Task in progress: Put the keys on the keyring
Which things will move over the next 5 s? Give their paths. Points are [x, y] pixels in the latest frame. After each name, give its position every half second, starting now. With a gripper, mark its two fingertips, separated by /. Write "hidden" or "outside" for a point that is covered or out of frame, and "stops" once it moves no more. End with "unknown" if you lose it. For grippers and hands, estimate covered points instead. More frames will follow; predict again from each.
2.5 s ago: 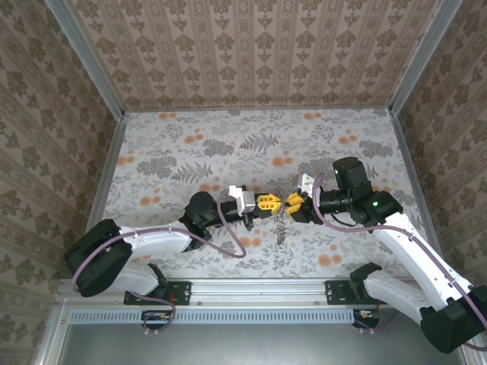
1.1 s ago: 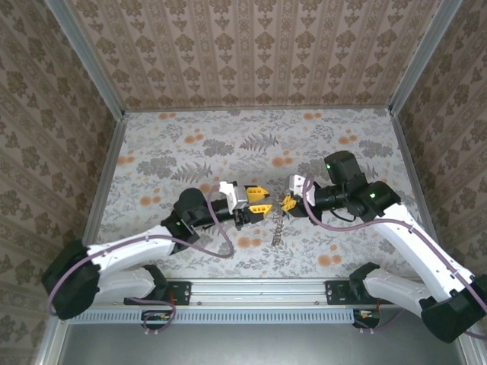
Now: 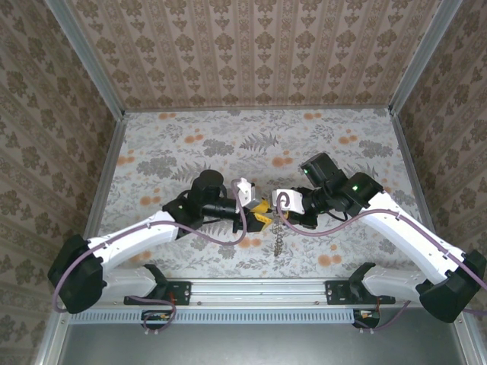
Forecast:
metal keyring disc: [279, 230] [276, 229] [277, 226] [279, 223] [278, 220] [277, 218] [280, 218] [279, 217] [281, 216] stops
key with pink tag: hidden hidden [279, 217] [281, 214] [282, 212] [282, 211] [285, 211] stops
robot's left gripper: [271, 211]/[272, 222] [276, 210]/[276, 216] [278, 212]/[278, 212] [279, 209]/[279, 209] [281, 207]/[281, 208] [281, 205]/[281, 205] [281, 204]/[281, 205] [282, 204]/[282, 204] [282, 204]/[282, 204] stops
robot's right gripper: [281, 218]/[281, 218] [278, 216]/[278, 216] [281, 215]/[281, 213] [284, 214]/[285, 207] [286, 210]/[286, 207] [285, 212]/[286, 205] [287, 218]/[289, 208] [281, 211]/[285, 199] [283, 222]/[286, 210] [284, 212]/[287, 206] [291, 205]/[291, 205]

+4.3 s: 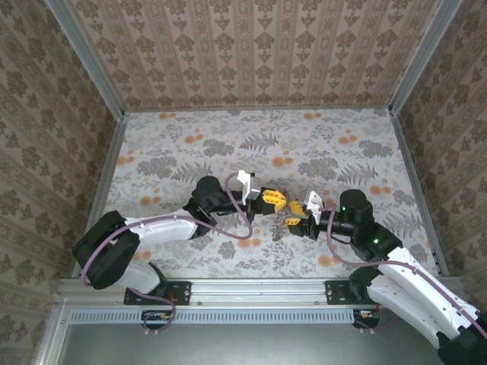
metal keyring disc: [282, 214] [283, 216] [285, 218] [283, 216] [268, 213] [235, 210] [212, 210] [236, 212] [252, 212] [269, 211] [269, 211]
key with pink tag: [286, 208] [287, 209] [287, 210] [287, 210] hidden hidden hidden [224, 189] [239, 189] [255, 189] [255, 189]
robot's left gripper: [285, 202]/[285, 202] [286, 202]/[286, 202] [286, 206]/[286, 206] [284, 198]/[285, 205] [226, 172]/[242, 185] [144, 203]/[167, 188] [141, 216]/[163, 199] [152, 209]/[176, 197] [159, 199]/[187, 198] [148, 182]/[177, 184] [154, 183]/[182, 190]
robot's right gripper: [282, 220]/[286, 209] [288, 208]/[288, 207] [293, 204]/[293, 204] [301, 199]/[301, 199] [284, 192]/[284, 191] [237, 196]/[237, 195] [223, 192]/[223, 192] [276, 206]/[276, 205] [304, 207]/[305, 202] [319, 181]/[335, 169] [329, 163]/[360, 159]

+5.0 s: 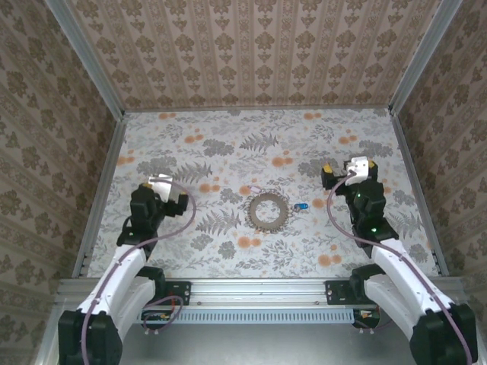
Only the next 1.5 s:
robot's left gripper: [154, 184]/[182, 190] [150, 186]/[177, 189] [153, 176]/[178, 178] [152, 172]/[178, 174]
robot's right gripper: [329, 164]/[360, 160] [329, 177]/[356, 177] [327, 164]/[353, 164] [326, 167]/[352, 167]

